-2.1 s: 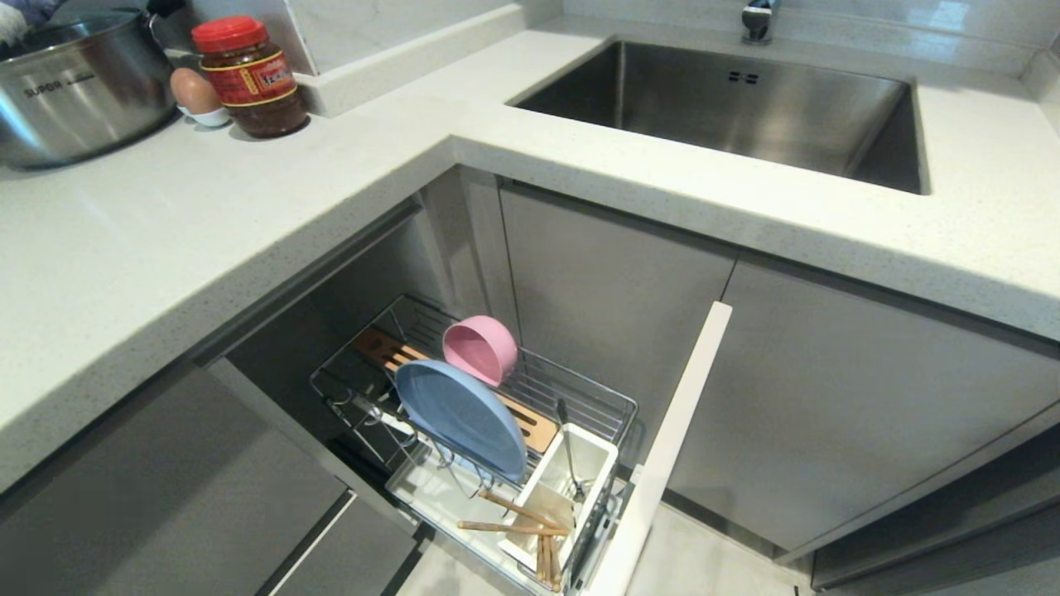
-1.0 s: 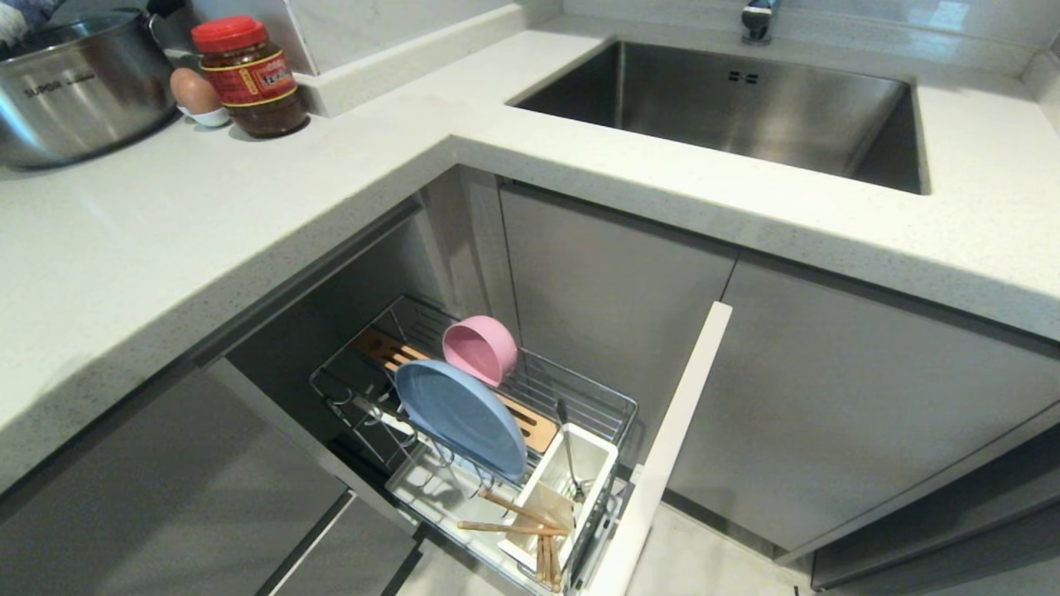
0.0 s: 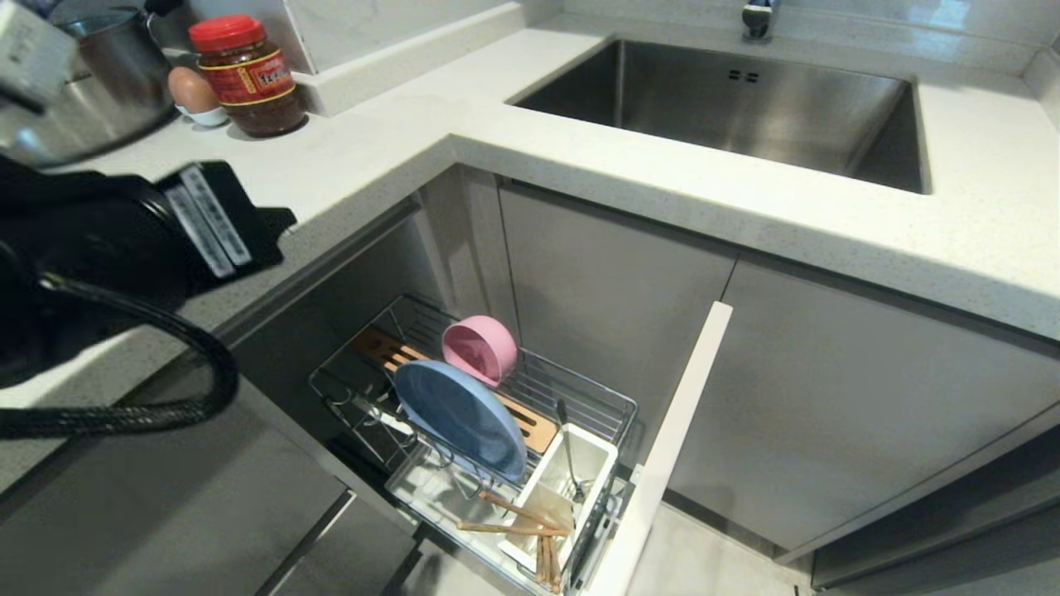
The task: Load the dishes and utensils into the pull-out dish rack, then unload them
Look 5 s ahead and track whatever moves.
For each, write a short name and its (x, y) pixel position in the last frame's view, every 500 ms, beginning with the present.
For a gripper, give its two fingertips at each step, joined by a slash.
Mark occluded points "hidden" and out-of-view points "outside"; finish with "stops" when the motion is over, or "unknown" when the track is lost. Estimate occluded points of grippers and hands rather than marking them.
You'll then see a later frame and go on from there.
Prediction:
blue plate: (460, 421) (460, 421) (460, 421) (460, 421) (460, 421) (452, 422) (439, 425) (430, 417) (393, 376) (267, 247) hidden
robot's left gripper: (274, 210)/(276, 209) (383, 368)/(384, 367) (438, 396)/(440, 396) (425, 423)/(484, 393) (419, 430)/(496, 388) (436, 427)/(506, 389) (468, 408)/(476, 404) (468, 405)/(476, 400) (456, 360)/(460, 357) (316, 213)/(320, 209) outside

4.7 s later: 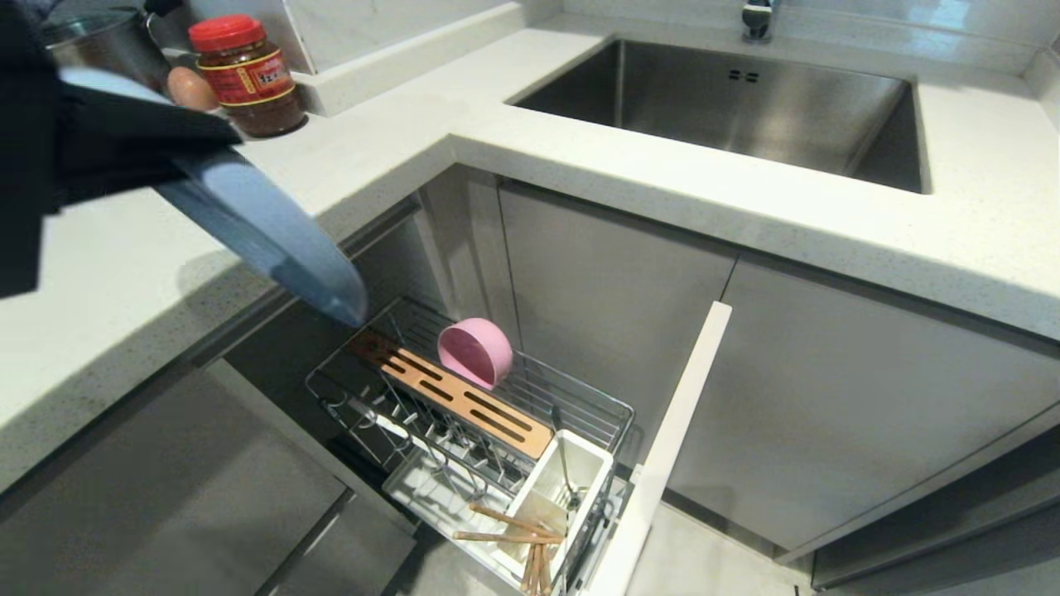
blue plate: (215, 195) hidden hidden hidden hidden hidden hidden (8, 223) (39, 238) (50, 246) (50, 247)
robot's left gripper: (212, 135)/(215, 129) outside outside outside outside outside outside (35, 269)/(41, 272) (39, 268)/(76, 282) outside/(103, 280) outside/(32, 169)

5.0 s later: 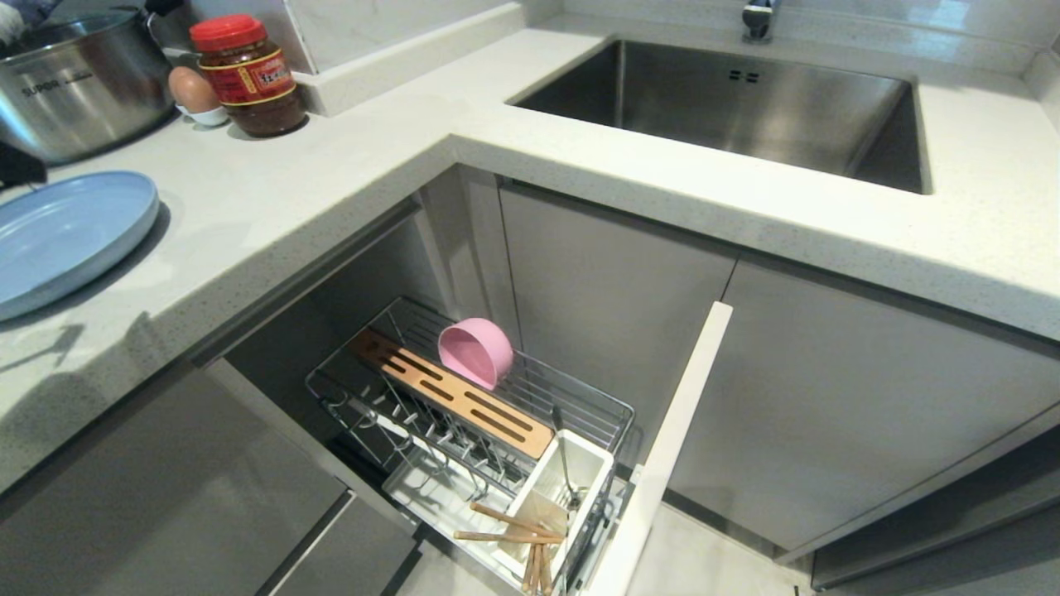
robot's left gripper: outside/(32, 169) (5, 26)/outside (343, 172)/(344, 171) (444, 267)/(446, 266) (470, 318)/(471, 317) (459, 346)/(486, 332) (450, 351)/(502, 322) (460, 352)/(515, 317) (458, 347)/(514, 311) (469, 343)/(505, 320) (489, 333)/(490, 332)

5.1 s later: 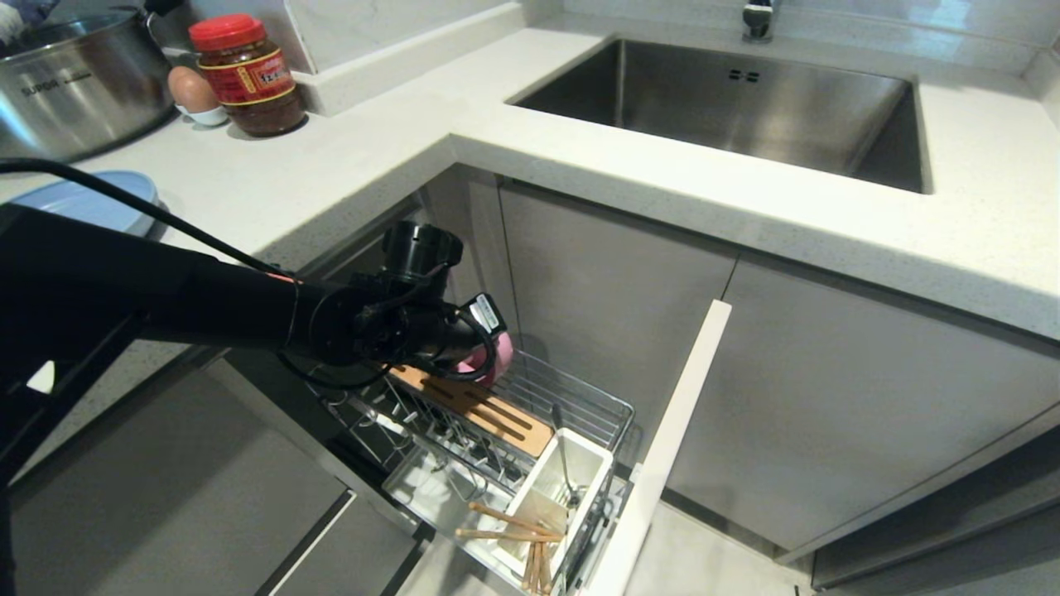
pink bowl: (479, 351) (475, 342) (469, 331) (448, 268) (295, 129) (5, 66) hidden hidden (0, 237) (0, 247) (1, 247)
robot's left gripper: (490, 333)/(491, 332) (489, 320)/(491, 320) (487, 297)/(488, 297) (481, 241)/(482, 240) (290, 70)/(291, 68) outside outside outside outside outside outside

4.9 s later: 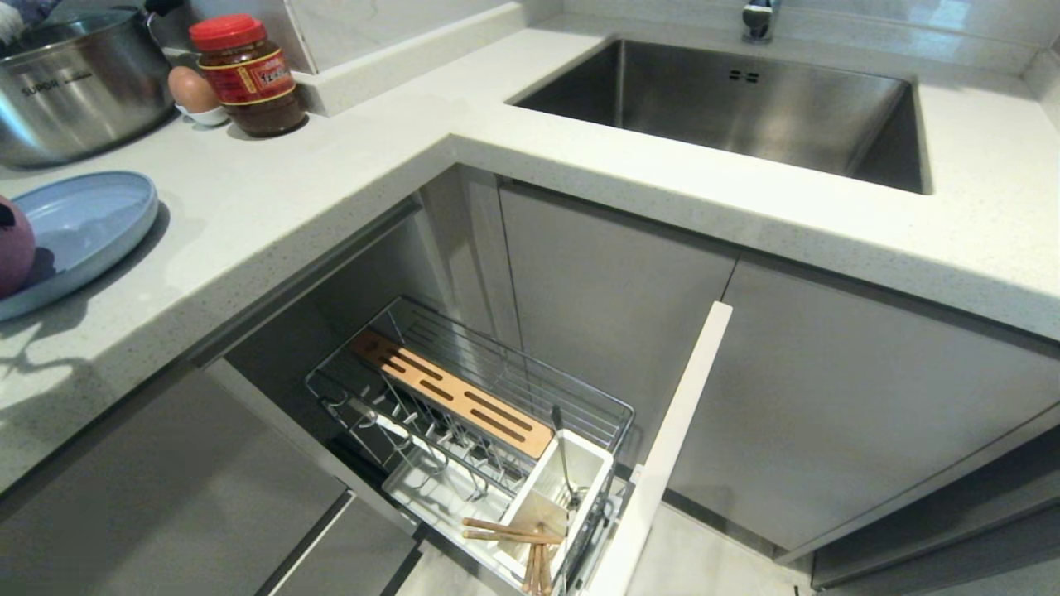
robot's left gripper: outside outside/(25, 207) outside outside outside (179, 90)/(181, 88) (407, 265)/(409, 264) (515, 362)/(517, 362) (535, 392)/(536, 392) (544, 411)/(547, 412) (530, 408)/(578, 421)

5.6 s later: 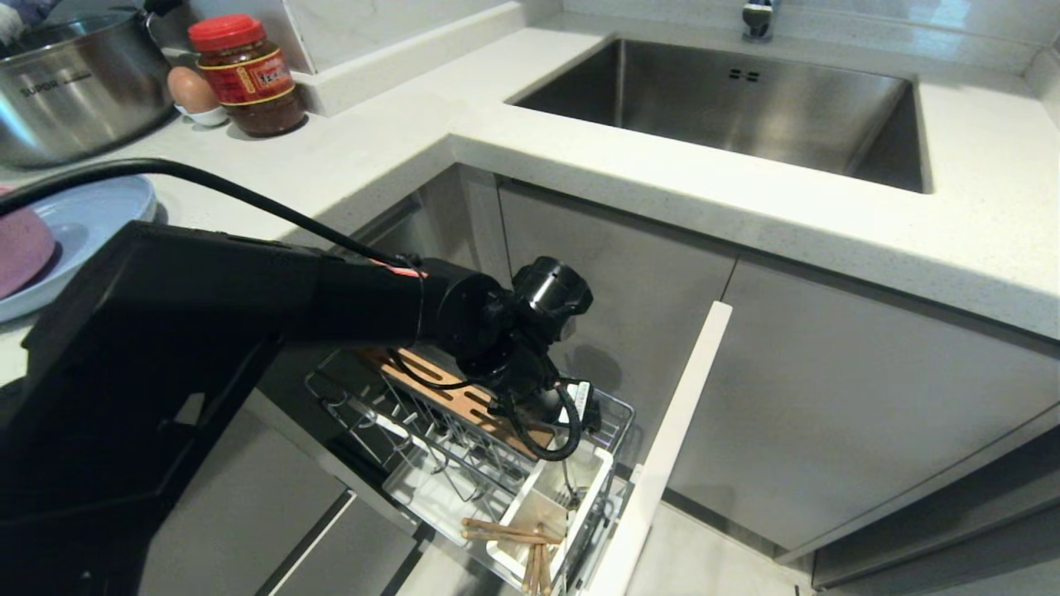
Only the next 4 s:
metal spoon: (565, 460) (565, 460) (565, 460) (564, 460) (559, 454) (549, 436) (537, 416) (530, 371) (500, 316)
robot's left gripper: (532, 412)/(599, 425) (532, 415)/(603, 428) (553, 418)/(584, 423) (570, 421)/(572, 422) (567, 409)/(569, 409) (562, 391)/(564, 392) (545, 375)/(548, 375) (525, 325)/(528, 325) (480, 255)/(483, 255)

